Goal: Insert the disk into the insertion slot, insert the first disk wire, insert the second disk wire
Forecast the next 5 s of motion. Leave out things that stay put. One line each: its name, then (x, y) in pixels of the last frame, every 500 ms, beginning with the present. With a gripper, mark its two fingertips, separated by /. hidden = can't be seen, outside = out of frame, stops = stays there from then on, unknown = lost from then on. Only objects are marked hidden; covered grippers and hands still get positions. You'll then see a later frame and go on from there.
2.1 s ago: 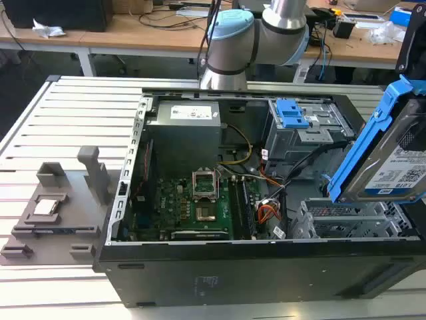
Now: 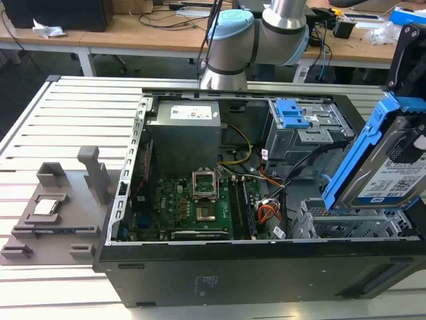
hard disk in blue caddy: (396, 156) (394, 159) (392, 162) (389, 165) (386, 169) (383, 166) (380, 163) (379, 164) (377, 165) (376, 167) (375, 168)
gripper: (389, 136)/(402, 154) (387, 139)/(400, 156) (385, 142)/(398, 159) (382, 146)/(394, 163) (379, 150)/(391, 168) (376, 150)/(388, 167) (372, 144)/(383, 161) (370, 145)/(381, 161) (369, 147)/(380, 163) (368, 149)/(379, 165) (367, 151)/(377, 167)

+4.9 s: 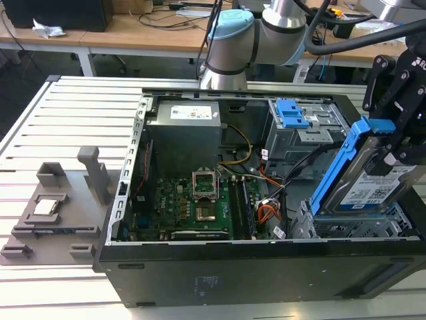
gripper: (367, 150)/(378, 166) (366, 152)/(376, 168) (365, 153)/(376, 169) (364, 155)/(375, 171) (364, 155)/(374, 171) (367, 150)/(377, 167) (366, 150)/(377, 166) (365, 149)/(375, 165) (363, 150)/(373, 166) (362, 152)/(371, 168) (360, 154)/(370, 170)

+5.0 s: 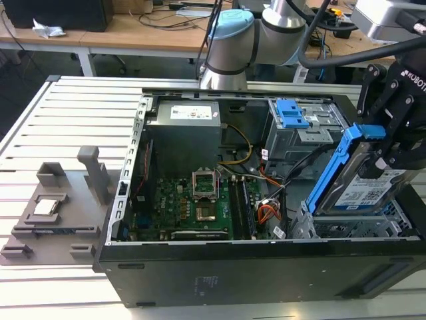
hard disk in blue caddy: (368, 172) (366, 176) (364, 178) (362, 181) (347, 204) (332, 226) stops
gripper: (360, 154)/(370, 170) (359, 157)/(368, 173) (357, 160)/(366, 176) (355, 163)/(364, 179) (354, 164)/(363, 180) (353, 162)/(365, 182) (357, 170)/(360, 175) (358, 172)/(358, 172) (360, 172)/(361, 172) (370, 170)/(370, 171) (380, 168)/(380, 168)

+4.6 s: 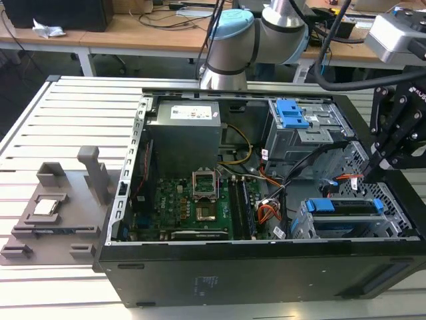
gripper: (372, 170)/(372, 170) (381, 168)/(381, 168) (380, 171)/(380, 171) (379, 173)/(379, 173) (378, 175)/(378, 175) (377, 177)/(377, 177) (376, 177)/(377, 177) (376, 177)/(377, 177) (376, 177)/(377, 178) (374, 174)/(379, 182) (371, 169)/(377, 177)

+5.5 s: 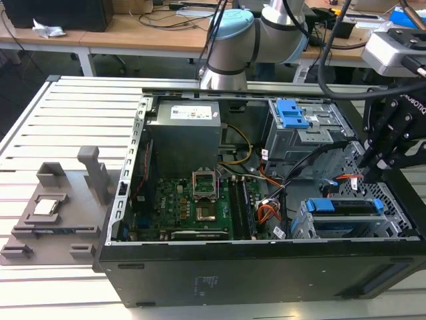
gripper: (367, 163)/(373, 171) (363, 156)/(368, 163) (361, 153)/(366, 160) (361, 153)/(367, 160) (362, 154)/(368, 161) (367, 159)/(373, 166) (369, 164)/(376, 171) (369, 167)/(376, 173) stops

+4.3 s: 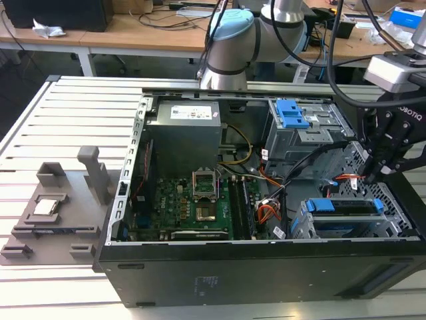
gripper: (369, 170)/(376, 176) (369, 170)/(376, 176) (368, 171)/(375, 177) (369, 172)/(377, 178) (371, 174)/(375, 177) (372, 174)/(375, 177) (367, 175)/(370, 178) (367, 182)/(371, 185) (366, 183)/(370, 186) (364, 183)/(367, 186) (363, 183)/(366, 186)

